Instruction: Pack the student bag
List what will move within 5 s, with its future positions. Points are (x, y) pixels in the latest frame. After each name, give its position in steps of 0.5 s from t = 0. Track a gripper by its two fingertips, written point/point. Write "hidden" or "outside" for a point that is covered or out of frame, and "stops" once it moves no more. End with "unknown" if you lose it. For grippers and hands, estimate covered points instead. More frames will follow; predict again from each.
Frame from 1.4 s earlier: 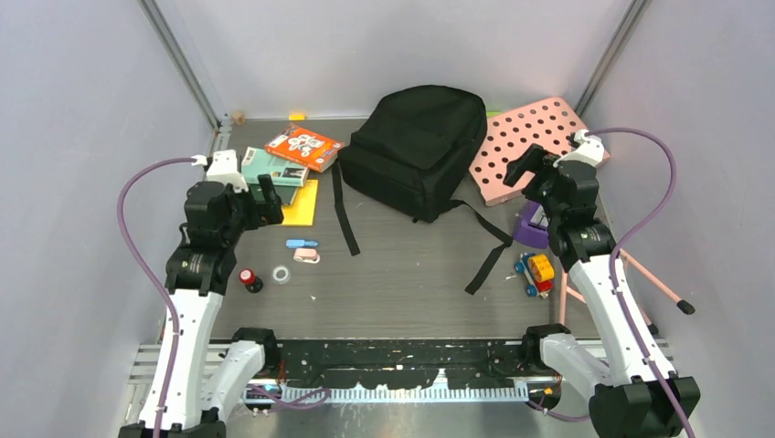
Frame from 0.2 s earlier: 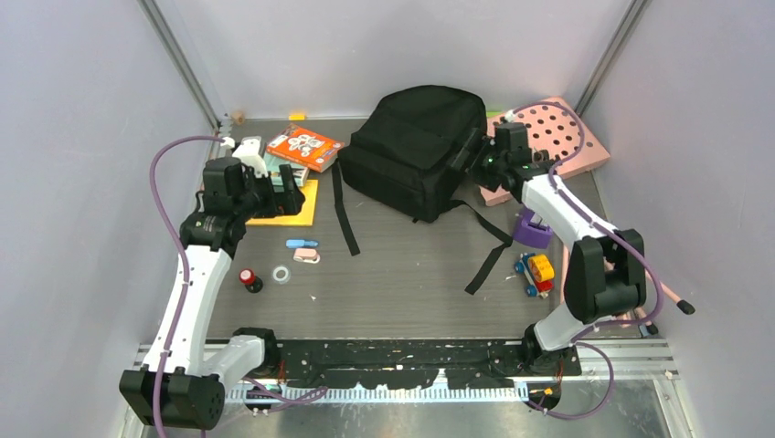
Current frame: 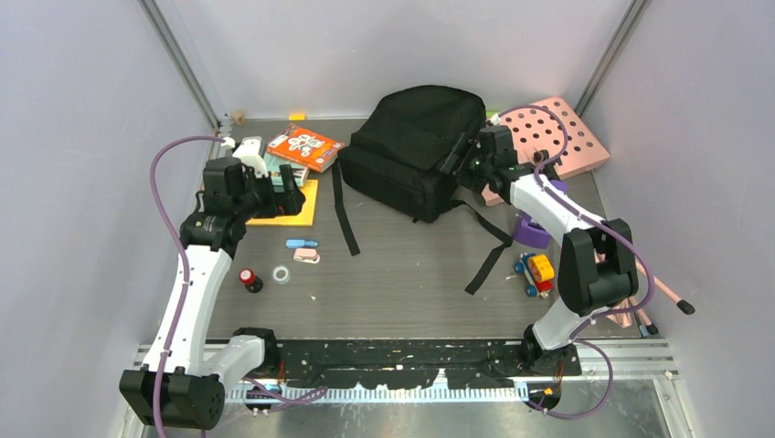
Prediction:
black backpack: (413, 152) (410, 171) (407, 189) (405, 208) (404, 218) (403, 221) (403, 221) (413, 225) (421, 244) (423, 252) (423, 253)
robot's left gripper: (268, 198)/(304, 196) (270, 198)/(305, 197) (280, 193)/(313, 194) (312, 196)/(335, 194) (341, 213)/(363, 208) (352, 224)/(372, 223) (359, 227)/(367, 227) (373, 239)/(374, 239) (388, 262)/(389, 262) (365, 238)/(395, 248) (339, 205)/(372, 208)
robot's right gripper: (437, 168)/(458, 181) (440, 174)/(441, 175) (446, 170)/(447, 170) (445, 214)/(445, 214) (462, 218)/(490, 223) (463, 200)/(478, 203) (462, 200)/(467, 201) (474, 197)/(474, 197) (477, 189)/(483, 189) (479, 185)/(503, 190) (481, 220)/(498, 224)

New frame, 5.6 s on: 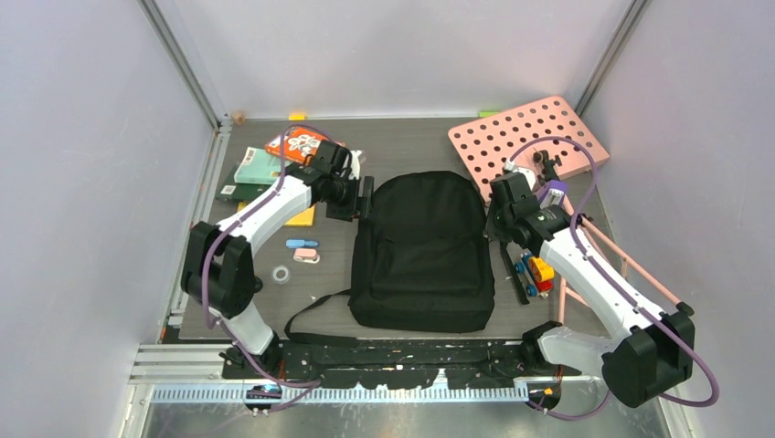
robot's left gripper: (353, 220)/(375, 220) (364, 227)/(365, 228) (368, 229)/(369, 230) (384, 261)/(385, 261) (375, 272)/(398, 279) (328, 220)/(360, 223) (342, 239)/(363, 239) (361, 246)/(362, 246) (360, 244)/(361, 244) (354, 237)/(355, 237) (352, 237)/(353, 237)
robot's right gripper: (490, 230)/(490, 230) (485, 198)/(485, 198) (474, 179)/(474, 179) (452, 167)/(452, 167) (421, 173)/(421, 173) (417, 176)/(417, 176) (415, 178)/(415, 178) (401, 176)/(401, 176) (382, 181)/(382, 181) (367, 192)/(367, 192) (360, 196)/(360, 196)

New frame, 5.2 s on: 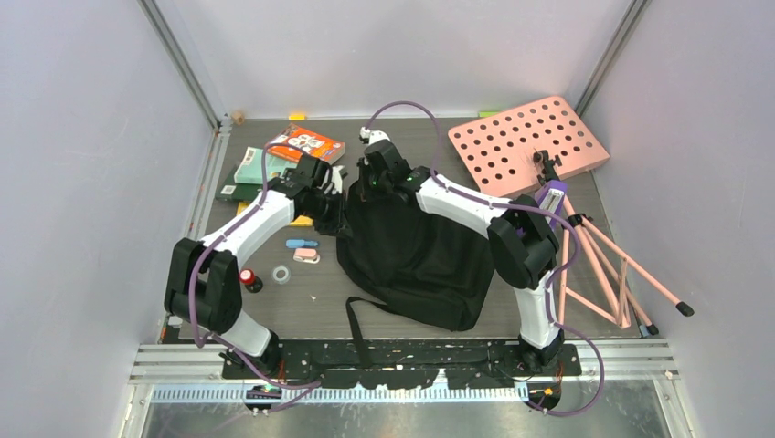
robot's left gripper: (352, 236)/(353, 236) (329, 222)/(344, 222) (340, 202)/(355, 203) (358, 191)/(367, 196) (357, 194)/(365, 199) (354, 187)/(362, 193) (355, 193)/(360, 197) (354, 190)/(354, 191) (352, 189)/(352, 189) (345, 193)/(346, 193) (347, 210)/(348, 210)
robot's right gripper: (357, 193)/(357, 193) (350, 194)/(364, 191) (385, 177)/(410, 174) (416, 197)/(443, 195) (418, 208)/(444, 207) (415, 209)/(440, 209) (415, 212)/(441, 211) (420, 213)/(448, 212) (428, 209)/(443, 208) (444, 207)/(444, 207) (429, 207)/(448, 205)

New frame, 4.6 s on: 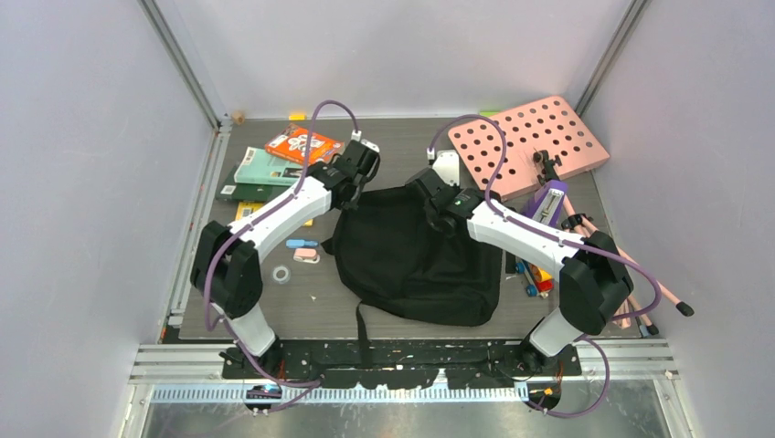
robot's left gripper: (341, 198)/(341, 198) (351, 212)/(352, 212) (358, 215)/(358, 215) (362, 217)/(362, 217) (356, 216)/(356, 216) (354, 224)/(354, 224) (352, 238)/(352, 238) (366, 202)/(378, 206) (366, 196)/(378, 201) (362, 194)/(373, 199) (364, 197)/(365, 197)
robot's right gripper: (445, 207)/(445, 207) (419, 203)/(446, 199) (395, 202)/(417, 187) (378, 215)/(395, 196) (382, 201)/(382, 201) (391, 189)/(391, 189) (404, 178)/(404, 178) stops

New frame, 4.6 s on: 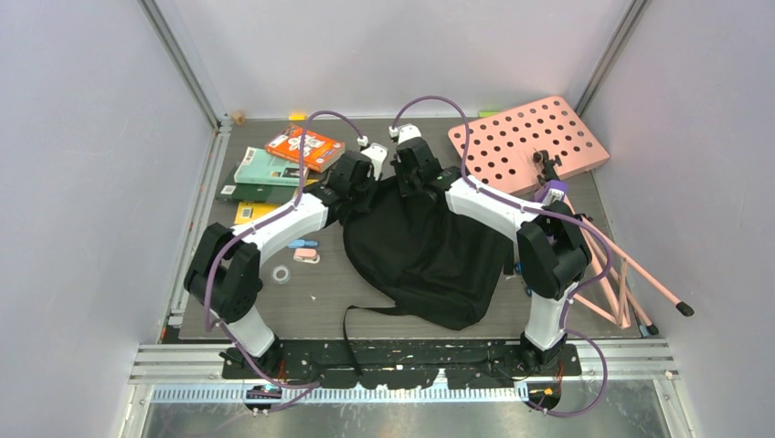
robot's left gripper: (363, 195)/(370, 198) (362, 198)/(363, 199) (350, 214)/(350, 215) (351, 243)/(352, 243) (361, 252)/(361, 252) (362, 254)/(362, 254) (358, 264)/(358, 264) (357, 263)/(358, 263) (362, 266)/(363, 266) (375, 279)/(376, 279) (386, 286)/(387, 286)
robot's right gripper: (403, 182)/(404, 181) (406, 182)/(406, 182) (415, 178)/(416, 178) (419, 172)/(419, 171) (404, 169)/(428, 166) (393, 190)/(419, 191) (354, 229)/(379, 226) (355, 237)/(368, 235) (358, 234)/(358, 234) stops

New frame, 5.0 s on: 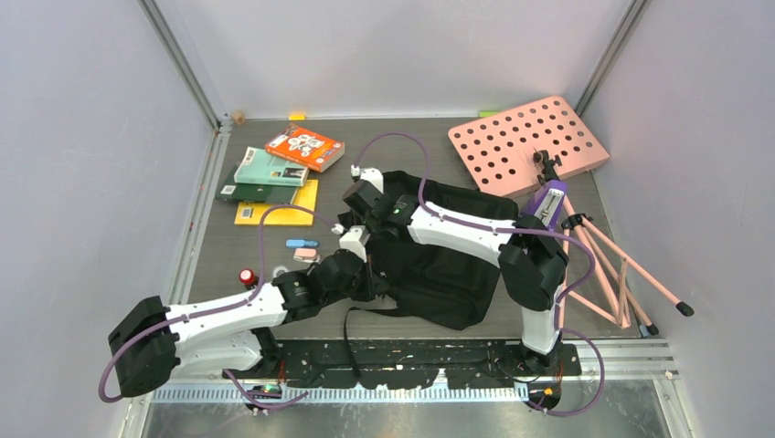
robot's left gripper: (388, 286)/(388, 286) (387, 291)/(393, 291) (356, 282)/(379, 283) (342, 257)/(365, 253) (340, 259)/(361, 253) (340, 258)/(361, 252) (345, 258)/(364, 252) (352, 255)/(361, 252) stops
robot's right gripper: (360, 232)/(360, 232) (356, 229)/(364, 227) (373, 205)/(399, 200) (390, 242)/(414, 239) (363, 288)/(390, 275) (368, 290)/(388, 278) (380, 283)/(382, 281) (375, 292)/(385, 285) (382, 288)/(385, 285) (387, 289)/(388, 289) (393, 280)/(393, 280)

